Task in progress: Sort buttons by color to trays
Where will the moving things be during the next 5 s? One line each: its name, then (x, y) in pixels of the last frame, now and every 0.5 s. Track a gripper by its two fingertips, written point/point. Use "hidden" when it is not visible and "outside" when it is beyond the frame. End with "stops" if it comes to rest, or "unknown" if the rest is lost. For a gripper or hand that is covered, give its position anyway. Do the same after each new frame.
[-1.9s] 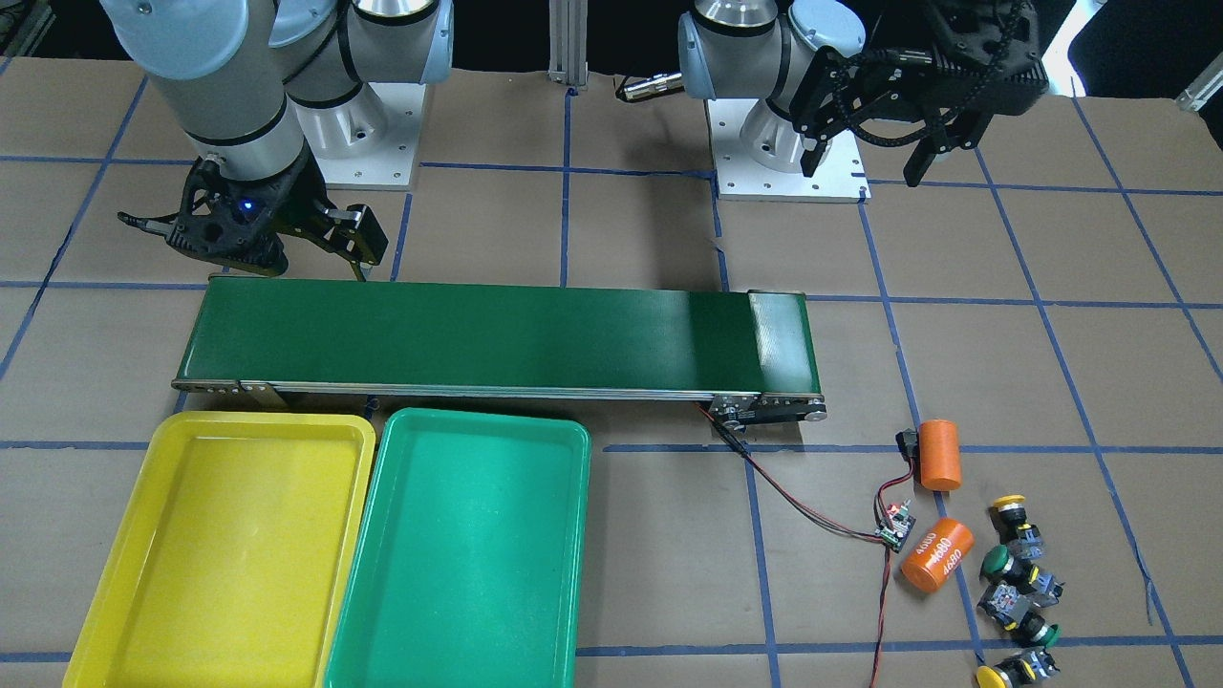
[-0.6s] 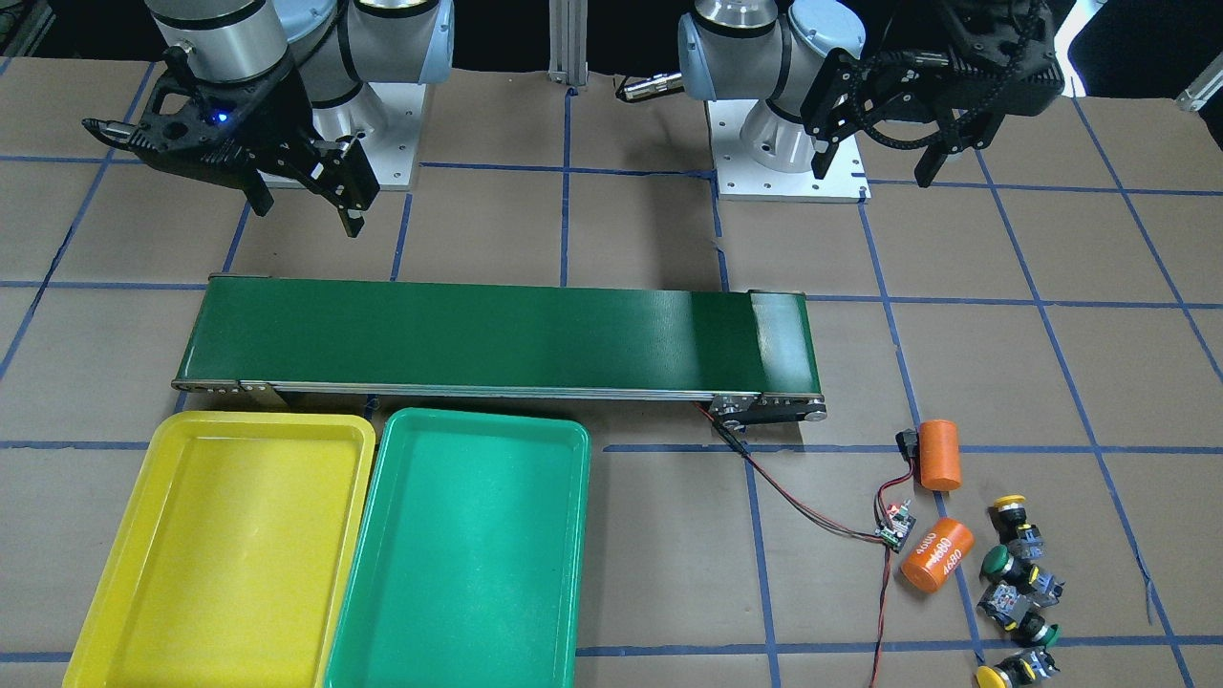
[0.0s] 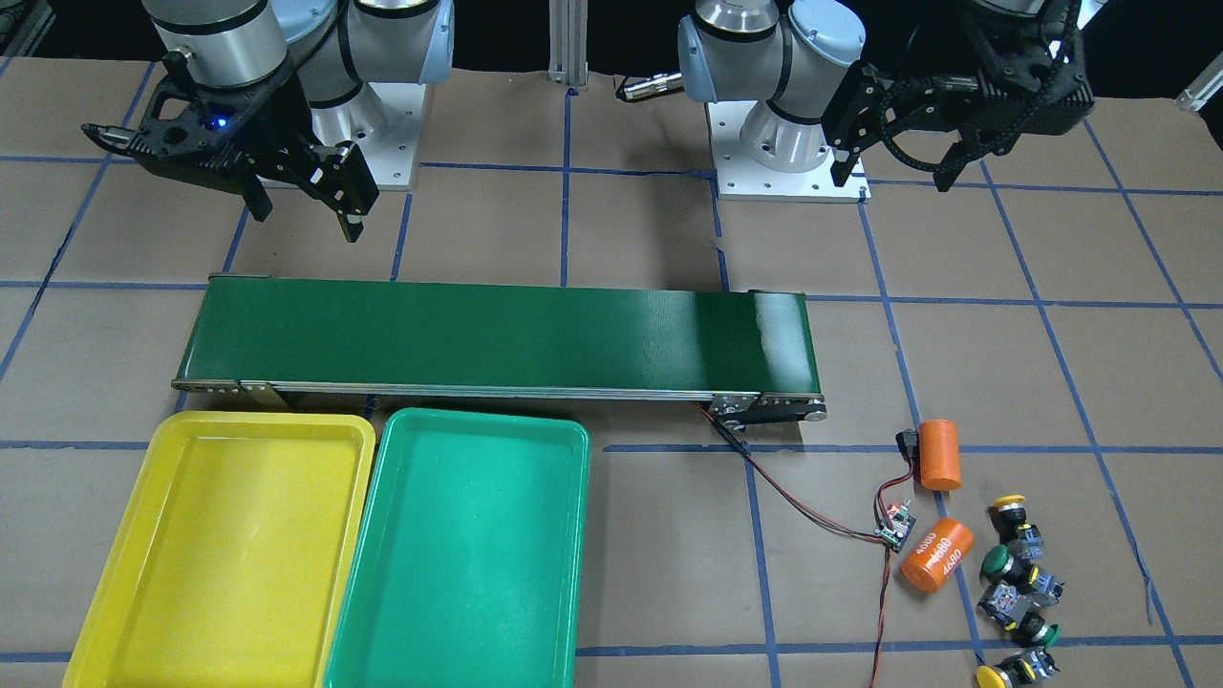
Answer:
plain orange cylinder: (938, 455) (938, 455) (938, 455) (938, 455) (938, 455) (936, 440) (932, 414) (923, 388) (852, 361) (781, 335) (749, 324)
robot's left gripper: (932, 189)/(839, 183) (992, 310)/(899, 303) (1038, 425)/(959, 408) (1008, 447)/(944, 426) (987, 460)/(927, 438) (969, 458)/(919, 438) (958, 446)/(926, 433) (931, 376)/(901, 352) (812, 308)/(789, 279) (784, 313)/(761, 284) (828, 348)/(784, 303)
robot's right gripper: (352, 235)/(269, 216) (348, 237)/(265, 217) (346, 230)/(264, 208) (344, 207)/(260, 185) (347, 189)/(264, 166) (347, 202)/(264, 180) (335, 207)/(249, 188) (332, 211)/(244, 194) (337, 236)/(250, 221) stops

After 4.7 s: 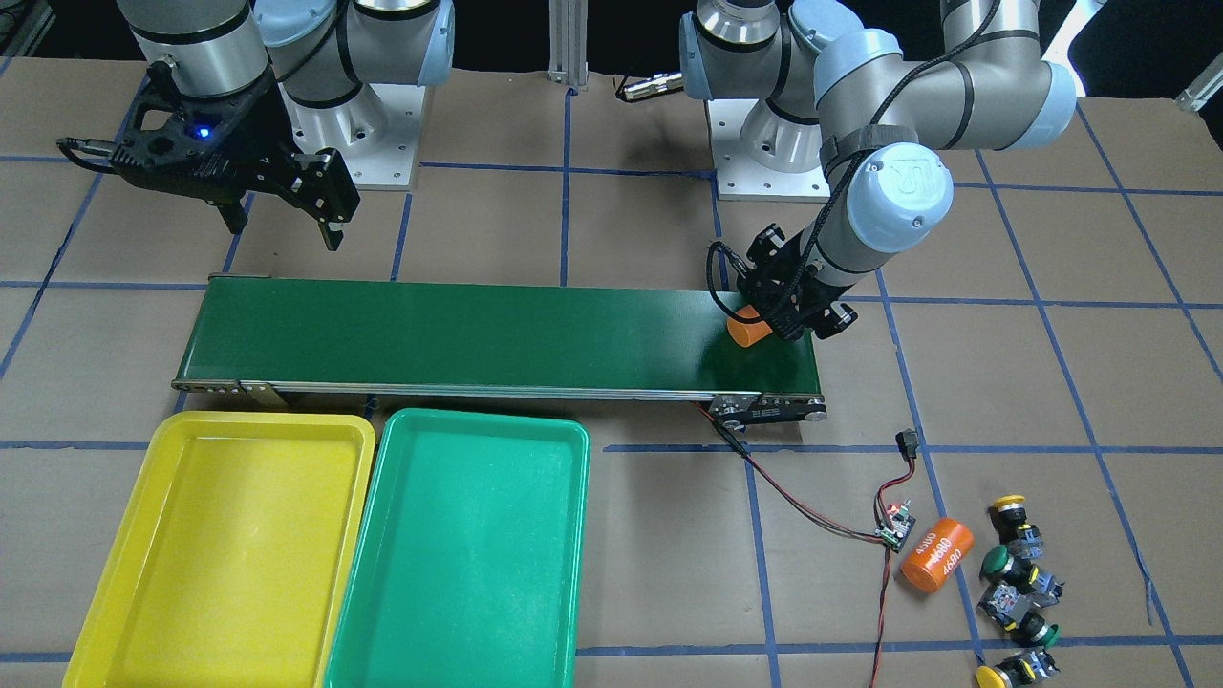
plain orange cylinder: (753, 325) (746, 324) (739, 323) (731, 323) (718, 323) (705, 323) (691, 323) (680, 325) (668, 327) (658, 328) (646, 329)
orange cylinder with white print: (936, 552) (936, 552) (936, 552) (935, 552) (930, 552) (923, 537) (900, 479) (830, 395) (772, 329) (750, 314) (738, 313)
robot's left gripper: (792, 321)/(761, 284) (867, 385)/(819, 337) (960, 512)/(912, 458) (977, 553)/(936, 497) (966, 566)/(928, 511) (956, 550)/(932, 516) (928, 472)/(905, 436) (842, 357)/(825, 323) (799, 337)/(781, 304) (814, 353)/(779, 301) (897, 372)/(853, 318)

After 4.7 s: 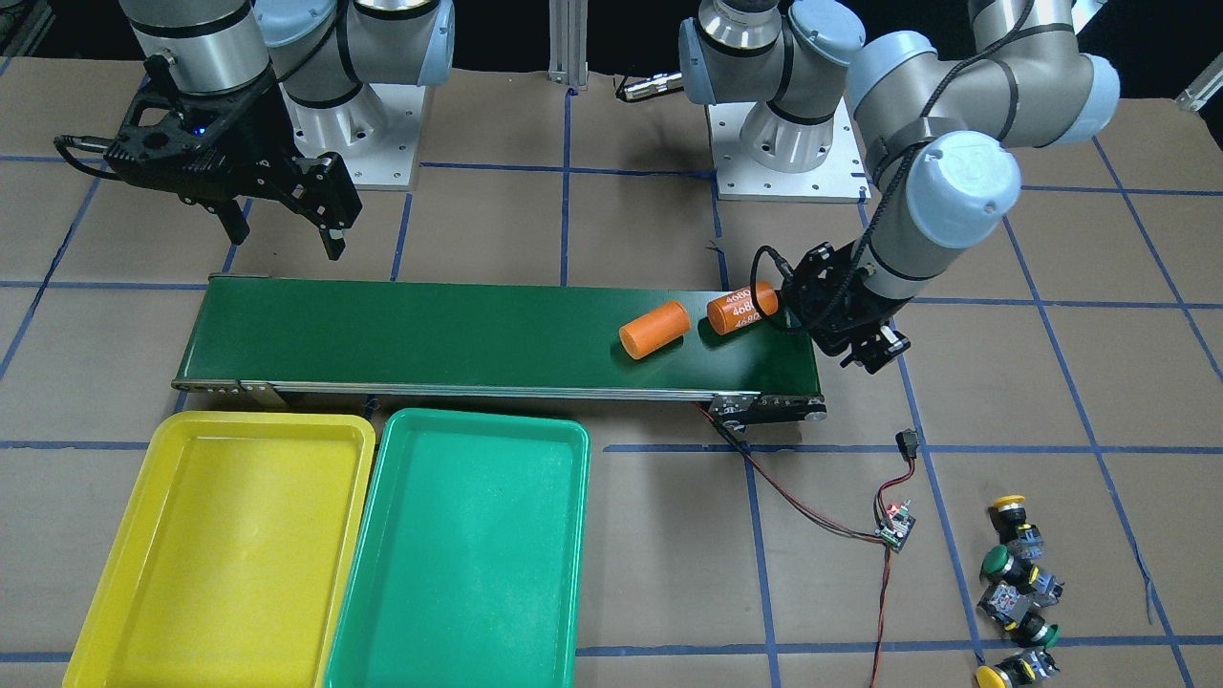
plain orange cylinder: (654, 329) (641, 329) (629, 329) (616, 329) (604, 328) (591, 327) (578, 327) (566, 327) (553, 327) (540, 327) (527, 327)
orange cylinder with white print: (741, 308) (736, 317) (730, 327) (723, 334) (709, 332) (695, 330) (681, 328) (668, 326) (654, 325) (643, 325) (630, 325)
yellow-capped push button: (1017, 524) (1017, 524) (1017, 524) (1014, 517) (1001, 489) (989, 460) (957, 425) (845, 360) (759, 311) (748, 310) (735, 310)
robot's left gripper: (844, 360)/(805, 307) (940, 399)/(892, 345) (1026, 501)/(971, 452) (1043, 540)/(986, 494) (1033, 543)/(984, 503) (1016, 504)/(990, 487) (952, 406)/(924, 397) (811, 310)/(783, 305) (764, 304)/(736, 299) (801, 328)/(734, 316) (929, 409)/(856, 406)

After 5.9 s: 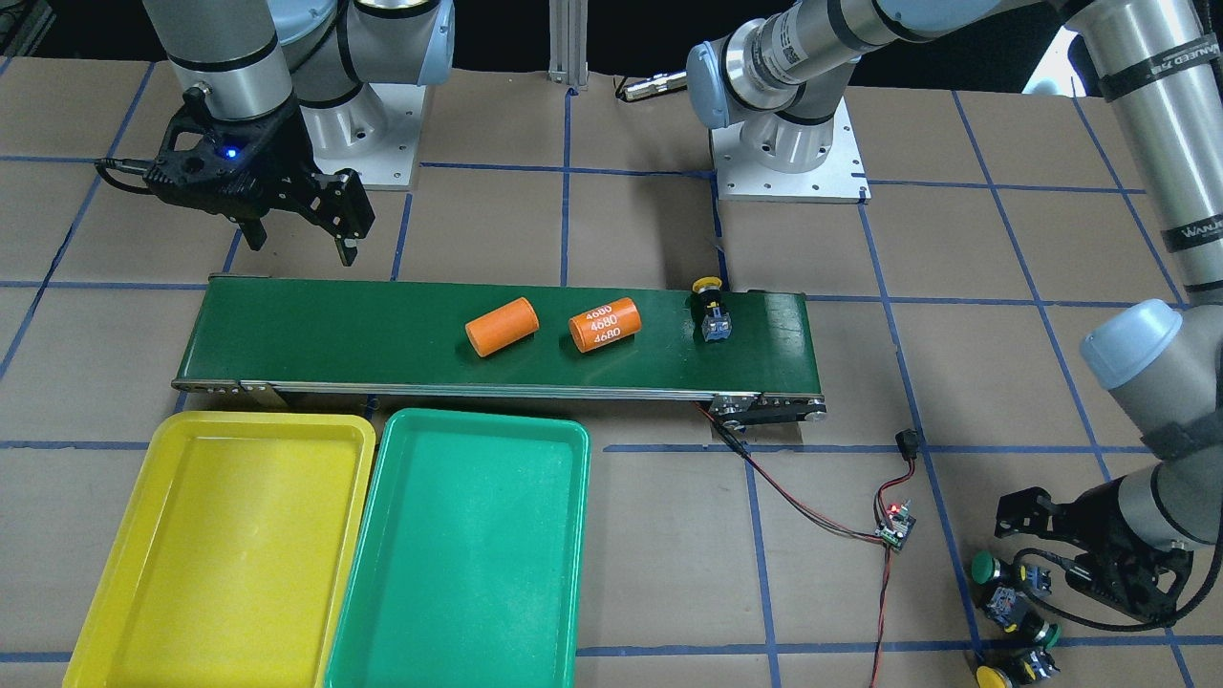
plain orange cylinder: (501, 327) (486, 326) (472, 325) (457, 325) (443, 325) (430, 325) (416, 325) (402, 325) (389, 325) (376, 327) (362, 327)
orange cylinder with white print: (604, 325) (590, 324) (576, 323) (562, 323) (549, 323) (535, 323) (521, 323) (507, 323) (494, 323) (481, 323) (468, 323)
yellow-capped push button: (711, 310) (697, 310) (683, 310) (670, 310) (657, 310) (644, 310) (630, 309) (617, 308) (605, 308) (592, 307) (578, 306)
green-capped push button: (1009, 573) (1007, 573) (1004, 572) (1004, 562) (968, 511) (875, 413) (795, 334) (765, 330) (740, 327) (726, 329) (713, 329)
robot's left gripper: (1068, 565)/(996, 532) (1040, 579)/(974, 542) (1036, 580)/(971, 548) (1021, 575)/(964, 554) (1017, 512)/(961, 496) (919, 392)/(863, 384) (806, 328)/(750, 322) (783, 327)/(724, 322) (887, 380)/(815, 376) (990, 482)/(915, 466) (1060, 579)/(990, 532)

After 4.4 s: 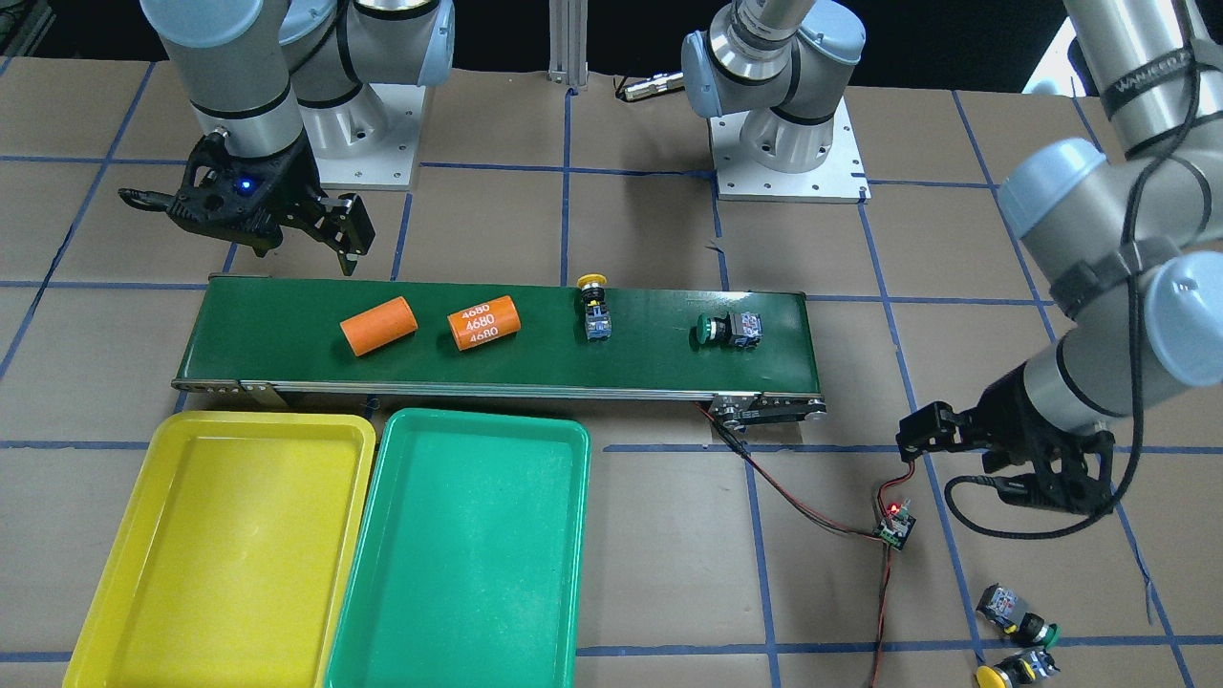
plain orange cylinder: (378, 327) (365, 327) (351, 327) (337, 327) (323, 327) (309, 327) (296, 327) (283, 327) (272, 329) (260, 331) (248, 333)
orange cylinder with white print: (483, 323) (470, 323) (456, 323) (443, 323) (430, 323) (417, 323) (403, 322) (390, 321) (377, 320) (364, 320) (351, 319)
yellow-capped push button: (594, 308) (580, 307) (567, 306) (554, 306) (542, 306) (529, 306) (517, 307) (505, 308) (480, 322) (452, 340) (407, 379)
green-capped push button: (728, 329) (715, 329) (703, 329) (690, 329) (678, 329) (665, 329) (653, 329) (641, 329) (628, 329) (616, 329) (603, 328)
green-capped push button: (1019, 615) (1019, 615) (1018, 611) (1015, 600) (1013, 589) (982, 551) (884, 451) (787, 351) (753, 333) (735, 334) (718, 334)
robot's left gripper: (979, 466)/(904, 455) (1053, 567)/(982, 524) (1065, 624)/(1001, 567) (1055, 635)/(993, 578) (1039, 629)/(988, 582) (1012, 542)/(959, 511) (920, 403)/(867, 391) (808, 326)/(753, 320) (769, 323)/(715, 317) (820, 349)/(751, 336) (989, 460)/(909, 454)
robot's right gripper: (348, 269)/(269, 252) (351, 269)/(273, 251) (355, 270)/(276, 254) (381, 275)/(296, 263) (484, 281)/(403, 274) (529, 285)/(455, 282) (531, 294)/(462, 290) (533, 313)/(467, 309) (519, 310)/(480, 306) (508, 311)/(485, 308) (407, 387)/(380, 381)

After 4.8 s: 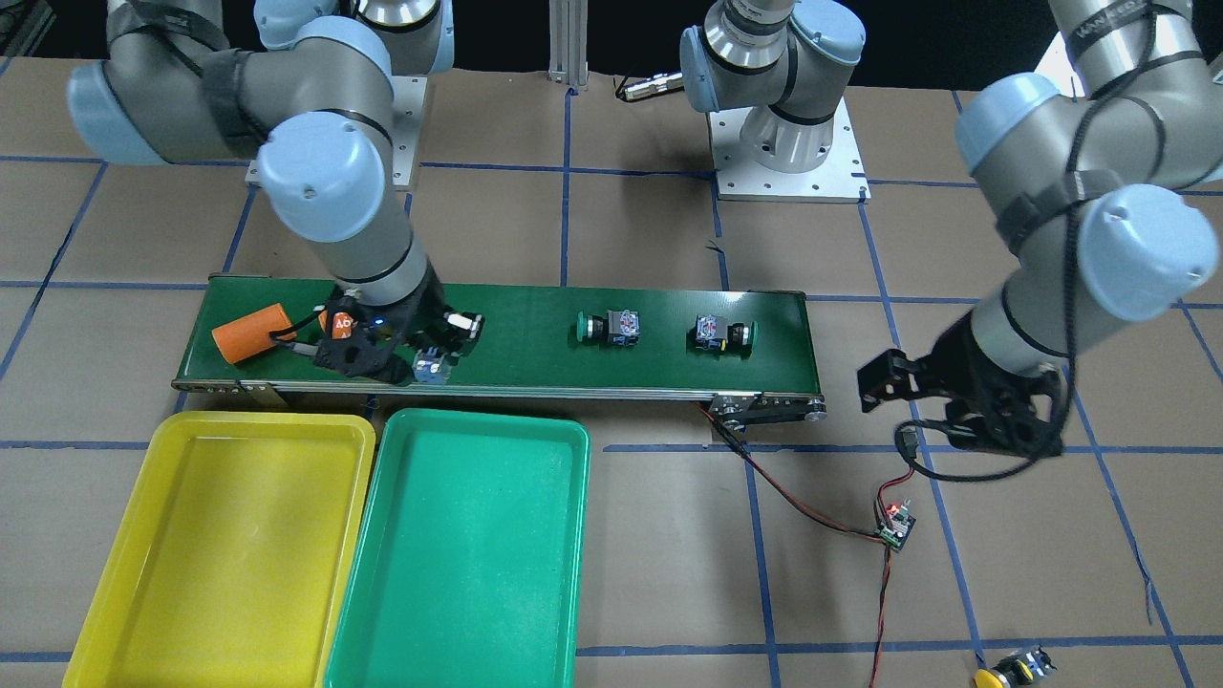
plain orange cylinder: (252, 333) (240, 335) (228, 337) (214, 338) (200, 338) (184, 339) (139, 360) (93, 380) (57, 397) (49, 402) (58, 395)
orange cylinder with white print: (355, 319) (342, 319) (328, 319) (314, 319) (300, 318) (286, 317) (272, 317) (257, 316) (243, 315) (229, 315) (215, 312)
yellow-capped push button: (434, 352) (350, 437) (266, 522) (226, 564) stops
green-capped push button: (608, 329) (595, 328) (582, 327) (568, 327) (554, 327) (540, 327) (527, 326) (514, 325) (501, 325) (487, 325) (473, 325)
green-capped push button: (722, 334) (710, 334) (698, 334) (685, 334) (671, 334) (657, 334) (644, 334) (631, 333) (618, 333) (606, 333) (594, 333)
yellow-capped push button: (1013, 669) (1013, 669) (1013, 669) (1011, 669) (1007, 670) (1001, 668) (921, 541) (841, 415) (777, 326) (759, 342) (739, 344)
robot's left gripper: (936, 413)/(860, 402) (1070, 562)/(989, 565) (1066, 621)/(995, 634) (1061, 653)/(995, 673) (1050, 666)/(986, 686) (1027, 666)/(973, 682) (997, 572)/(939, 584) (878, 387)/(818, 383) (797, 329)/(739, 319) (788, 346)/(730, 335) (797, 339)/(728, 327)
robot's right gripper: (456, 353)/(431, 348) (292, 469)/(264, 463) (232, 538)/(186, 527) (260, 471)/(181, 456) (279, 330)/(198, 304) (356, 299)/(284, 264) (385, 282)/(321, 243) (422, 302)/(374, 257) (465, 324)/(425, 277) (481, 335)/(443, 287) (482, 341)/(445, 293)

